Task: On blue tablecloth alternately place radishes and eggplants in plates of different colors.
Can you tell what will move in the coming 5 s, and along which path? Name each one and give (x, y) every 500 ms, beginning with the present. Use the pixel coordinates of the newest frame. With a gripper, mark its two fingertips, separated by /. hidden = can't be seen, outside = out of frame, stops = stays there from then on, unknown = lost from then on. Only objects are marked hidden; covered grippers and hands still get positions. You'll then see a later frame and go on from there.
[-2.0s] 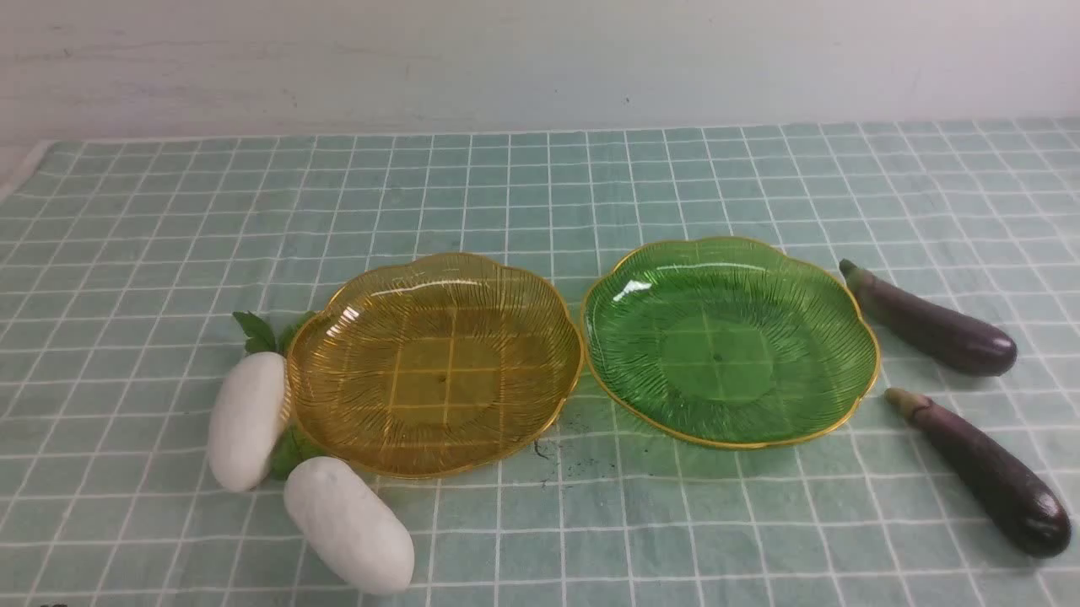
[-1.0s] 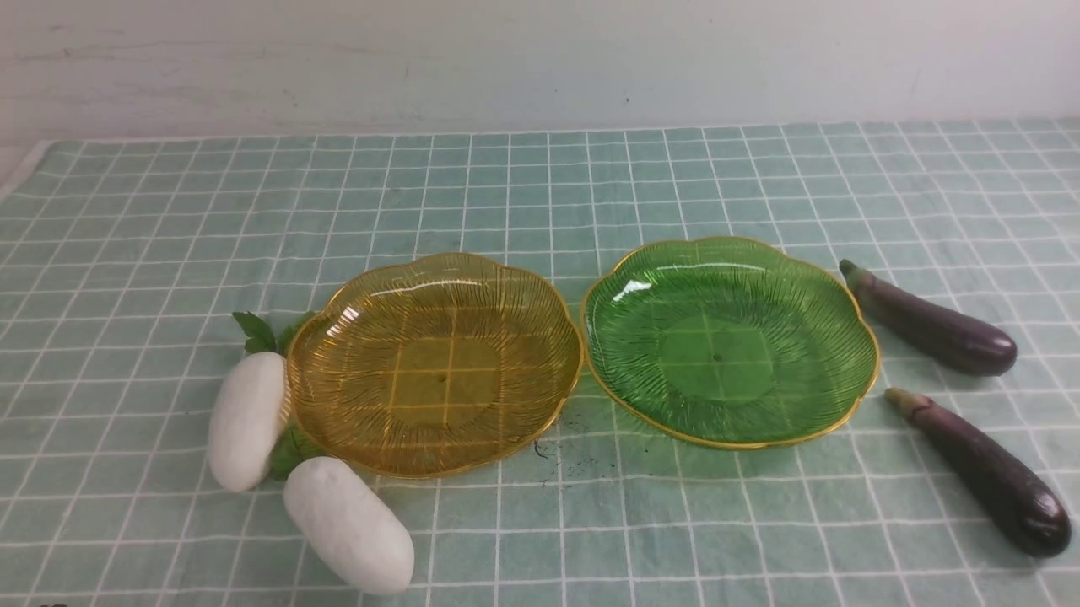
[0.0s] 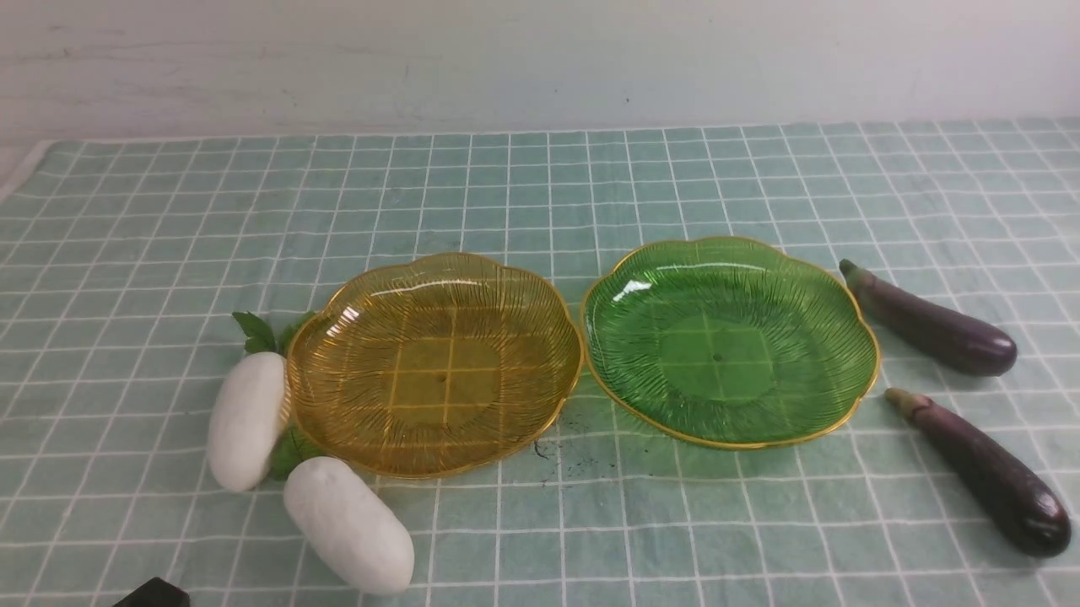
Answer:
purple eggplant with tan stem: (989, 477) (989, 477) (989, 477) (989, 477) (934, 398) (879, 318) (822, 268) (753, 336) (721, 352) (739, 356) (742, 356)
purple eggplant with green stem: (935, 325) (935, 325) (935, 325) (935, 325) (935, 325) (935, 325) (935, 325) (935, 325) (935, 325) (923, 311) (894, 277)
robot's left gripper: (167, 598)/(167, 598) (150, 546)/(150, 546) (217, 559)/(217, 559) (218, 560)/(218, 560) (219, 561)/(219, 561) (221, 562)/(221, 562) (221, 562)/(221, 562) (219, 567)/(219, 567) (220, 568)/(220, 568) (238, 586)/(238, 586) (244, 599)/(244, 599)
robot's right gripper: outside outside (1069, 481)/(1078, 482) (984, 472)/(1066, 460) (973, 521)/(1037, 514) (966, 393)/(1022, 393) (801, 314)/(842, 320) (779, 325)/(848, 335) (910, 306)/(981, 283) (918, 341)/(974, 317) (924, 348)/(967, 335)

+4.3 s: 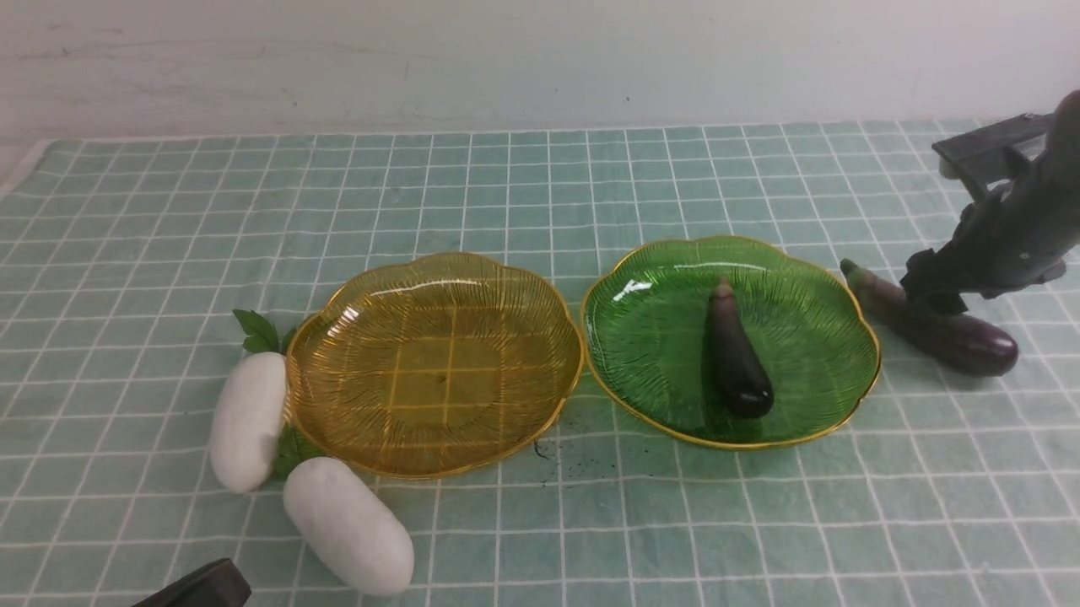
purple eggplant with green stem: (935, 325) (906, 290) (877, 256) (845, 240) (801, 303) (775, 341) stops
robot's left gripper: (227, 575)/(227, 575) (244, 598)/(244, 598) (244, 599)/(244, 599) (242, 605)/(242, 605) outside outside outside (310, 549)/(369, 498) (331, 557)/(387, 508) (320, 546)/(375, 495) (329, 551)/(369, 515)
robot's right gripper: (920, 312)/(980, 289) (914, 351)/(969, 328) (909, 275)/(953, 271) (803, 265)/(842, 270) (760, 318)/(822, 310) (823, 259)/(892, 254) (991, 414)/(1053, 403) (1026, 478)/outside stops

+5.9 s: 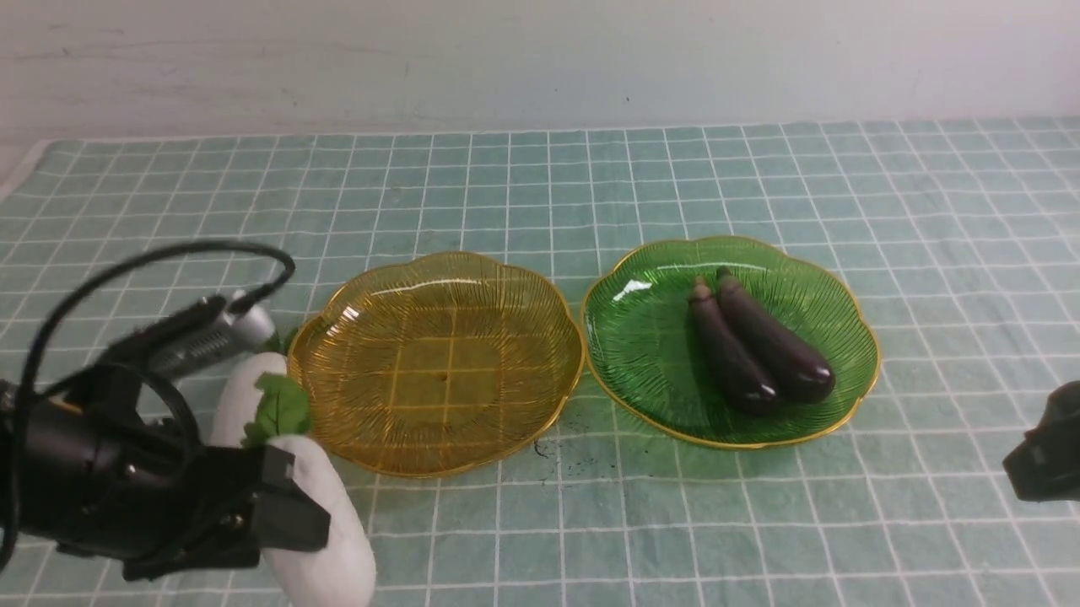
white radish with green leaves: (314, 509) (352, 407) (393, 377) (391, 376) (379, 381) stops
white radish with green leaves: (250, 413) (250, 413) (250, 413) (250, 413) (250, 413) (246, 414) (230, 412) (283, 326) (376, 284) (464, 340) (481, 375)
robot's left gripper: (267, 554)/(319, 538) (261, 323)/(267, 321) (347, 307)/(347, 307) (246, 346)/(285, 352) (182, 444)/(249, 458) (200, 464)/(264, 477) (193, 479)/(238, 488) (126, 378)/(178, 388) (393, 366)/(435, 367) (423, 390)/(473, 391) (420, 391)/(480, 391)
robot's right gripper: (1026, 477)/outside (1022, 467)/outside (1024, 468)/outside (1030, 477)/outside (1030, 475)/outside (1029, 473)/outside (1029, 473)/outside (1026, 467)/outside (1013, 450)/(1074, 434) (1045, 468)/(1077, 456) outside

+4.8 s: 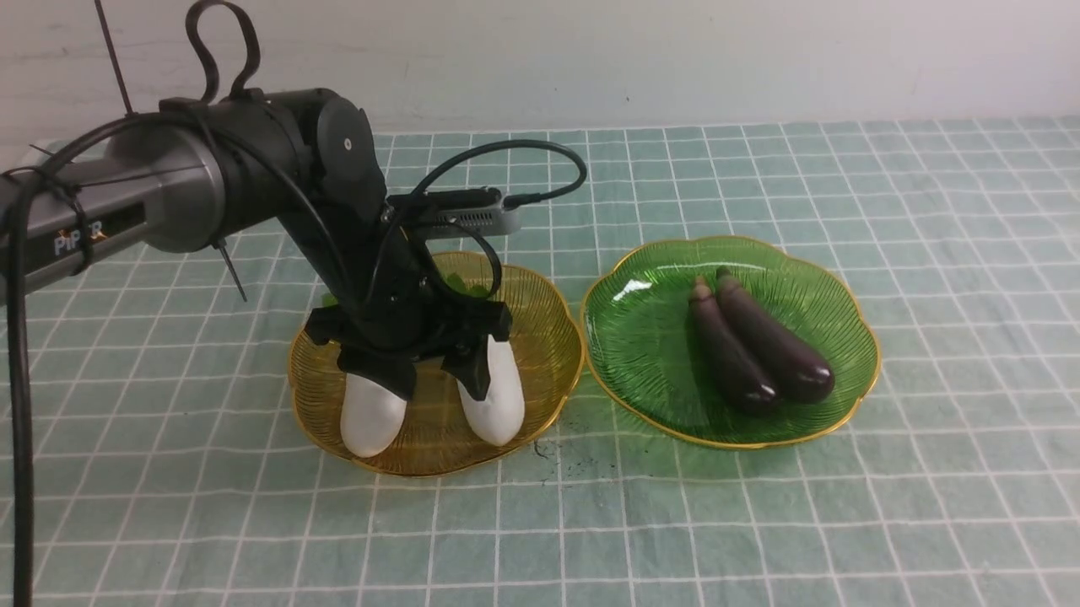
robot's left gripper: (419, 390)/(479, 391) (419, 392)/(480, 393) (419, 393)/(480, 394) (419, 393)/(480, 394) (417, 399)/(478, 400) (417, 403)/(475, 404) (434, 403)/(434, 403) (374, 270)/(374, 270) (229, 407)/(229, 407) (47, 398)/(47, 398) (66, 440)/(66, 440)

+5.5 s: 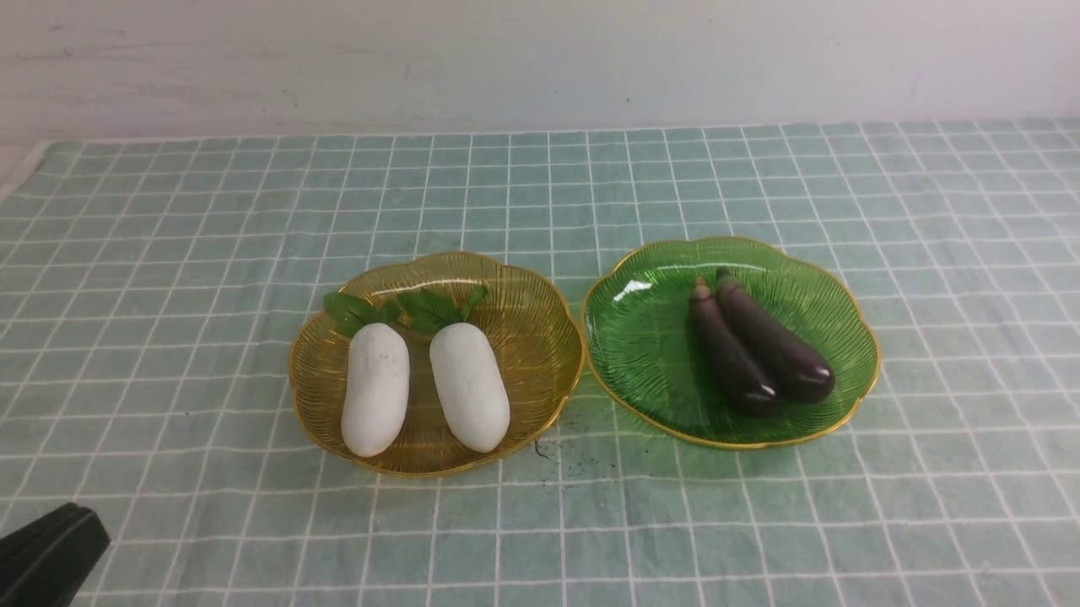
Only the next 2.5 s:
robot's left gripper: (96, 525)/(96, 525) outside outside outside outside outside

